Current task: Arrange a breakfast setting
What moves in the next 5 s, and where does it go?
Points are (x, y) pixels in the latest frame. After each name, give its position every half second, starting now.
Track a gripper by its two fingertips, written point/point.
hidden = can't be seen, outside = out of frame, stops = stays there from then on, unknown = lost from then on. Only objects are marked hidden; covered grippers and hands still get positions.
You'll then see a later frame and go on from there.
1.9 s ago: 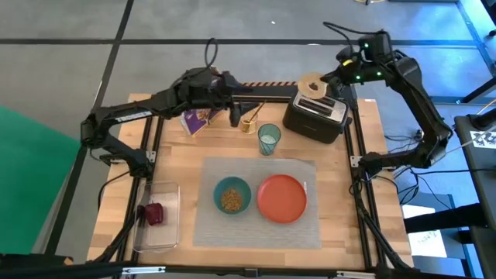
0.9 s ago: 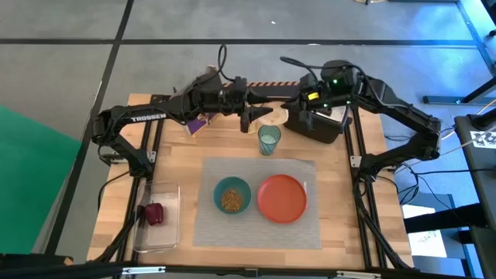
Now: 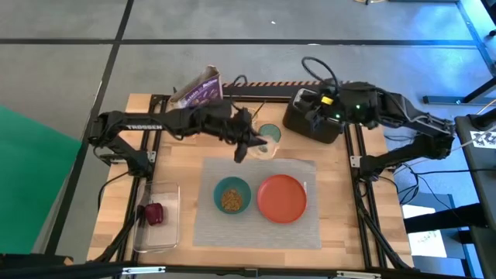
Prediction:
bagel half: (263, 147) (272, 169) (278, 186) (276, 186) (277, 191) stops
robot's left gripper: (266, 141)/(266, 143) (277, 161)/(278, 162) (282, 182)/(282, 183) (280, 178)/(281, 180) (275, 171)/(279, 177) (248, 148)/(254, 155) (199, 176)/(205, 183) (159, 192)/(168, 197) (148, 205)/(166, 209) (147, 211)/(165, 215) (150, 206)/(167, 211)
robot's right gripper: (295, 103)/(300, 98) (303, 112)/(308, 105) (320, 118)/(323, 110) (320, 124)/(323, 116) (322, 124)/(325, 116) (310, 122)/(313, 113) (293, 121)/(295, 113) (281, 120)/(283, 113) (273, 120)/(275, 113) stops

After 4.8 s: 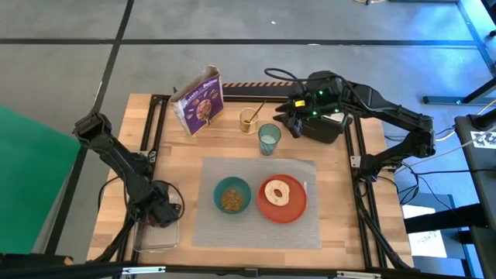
dark red apple: (153, 214) (152, 217) (150, 218) hidden (198, 166) (219, 157) (239, 148) (245, 144) (245, 138) (246, 138) (250, 141)
robot's left gripper: (146, 209)/(164, 214) (150, 206)/(166, 213) (146, 210)/(161, 218) (144, 210)/(157, 218) (176, 176)/(188, 187) (218, 145)/(227, 162) (241, 139)/(245, 158) (244, 134)/(248, 152) (244, 127)/(249, 143) stops
robot's right gripper: (273, 118)/(276, 111) (272, 116)/(275, 109) (271, 115)/(274, 109) (269, 112)/(272, 106) (266, 120)/(267, 113) (240, 147)/(238, 138) (241, 149)/(238, 139) (241, 144)/(240, 142) (240, 143)/(240, 140) (239, 138)/(239, 137) (243, 134)/(243, 134)

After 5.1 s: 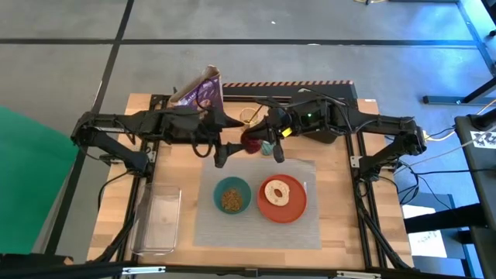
dark red apple: (251, 142) (268, 152) (286, 174) (292, 187) (295, 194) (296, 196) stops
robot's left gripper: (245, 126)/(249, 146) (237, 119)/(244, 141) (232, 111)/(242, 132) (232, 108)/(244, 128) (233, 109)/(244, 129) (232, 108)/(244, 128) (243, 117)/(253, 136) (255, 121)/(264, 130) (262, 126)/(269, 133) (260, 126)/(263, 129) (262, 128)/(262, 128)
robot's right gripper: (246, 134)/(245, 134) (261, 142)/(261, 142) (279, 167)/(279, 167) (286, 185)/(286, 185) (288, 191)/(288, 191) (287, 196)/(288, 189) (292, 181)/(294, 173) (300, 158)/(304, 152) (302, 145)/(306, 141) stops

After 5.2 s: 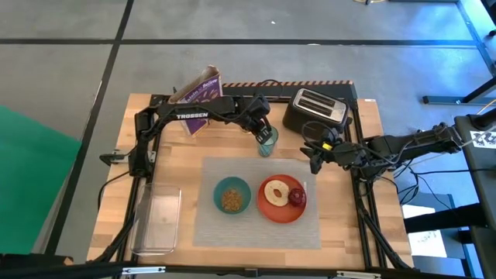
teal cup of milk: (267, 140) (261, 139) (242, 155) (231, 160) stops
gold spoon: hidden hidden (253, 115) (253, 115) (253, 115) (253, 115) (253, 115) (253, 115) (253, 110) (251, 99) (250, 101)
robot's left gripper: (261, 128)/(262, 128) (258, 127)/(258, 127) (241, 142)/(241, 142) (224, 148)/(224, 149) (224, 151)/(224, 152) (221, 142)/(226, 148) (215, 123)/(220, 129) (214, 122)/(219, 128) (214, 122)/(220, 128) (217, 119)/(222, 126) (221, 113)/(226, 119)
robot's right gripper: (300, 149)/(304, 144) (300, 149)/(304, 144) (301, 148)/(305, 144) (298, 139)/(303, 135) (272, 125)/(277, 121) (263, 103)/(271, 99) (258, 106)/(265, 104) (260, 105)/(261, 105) (258, 105)/(259, 105) (259, 88)/(259, 88) (262, 87)/(262, 87)

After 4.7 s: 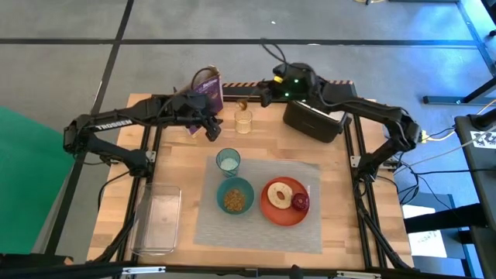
gold spoon: (250, 95) (249, 104) (248, 107) (249, 112) (241, 136) (254, 140) (267, 146) (271, 147) (272, 147) (273, 138) (289, 150)
robot's left gripper: (218, 115)/(223, 121) (229, 113)/(233, 119) (231, 115)/(234, 121) (232, 124)/(232, 124) (222, 137)/(222, 137) (236, 127)/(236, 127) (250, 135)/(250, 135) (250, 141)/(250, 141) (250, 140)/(251, 141) (247, 133)/(250, 138) (221, 104)/(226, 110)
robot's right gripper: (258, 84)/(259, 84) (263, 88)/(264, 88) (262, 93)/(262, 93) (262, 102)/(262, 101) (271, 111)/(273, 104) (263, 122)/(264, 119) (261, 131)/(262, 126) (253, 142)/(254, 136) (252, 139)/(252, 139) (254, 133)/(254, 133) (277, 125)/(277, 125)

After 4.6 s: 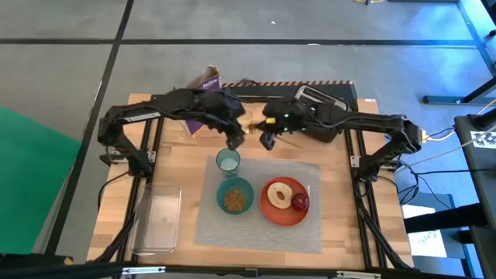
dark red apple: (300, 202) (300, 202) (300, 202) (300, 202) (299, 201) (298, 199) (297, 196) stops
teal cup of milk: (228, 162) (228, 162) (228, 162) (228, 162) (228, 162) (225, 162) (222, 163) (219, 163) stops
gold spoon: (273, 136) (293, 153) (312, 170) (312, 195) (312, 196) (310, 194) (309, 192) (306, 190) stops
robot's left gripper: (242, 128)/(245, 134) (220, 103)/(225, 109) (228, 107)/(232, 113) (231, 108)/(235, 115) (232, 108)/(236, 115) (230, 108)/(235, 115) (227, 109)/(232, 116) (227, 109)/(232, 115) (227, 109)/(232, 116) (227, 108)/(232, 115) (232, 107)/(236, 114)
robot's right gripper: (257, 128)/(257, 128) (284, 130)/(284, 130) (307, 154)/(307, 154) (312, 180)/(312, 180) (314, 182)/(314, 182) (311, 170)/(311, 170) (309, 177)/(309, 177) (308, 171)/(308, 171) (303, 172)/(303, 172) (302, 174)/(306, 175) (306, 158)/(310, 158)

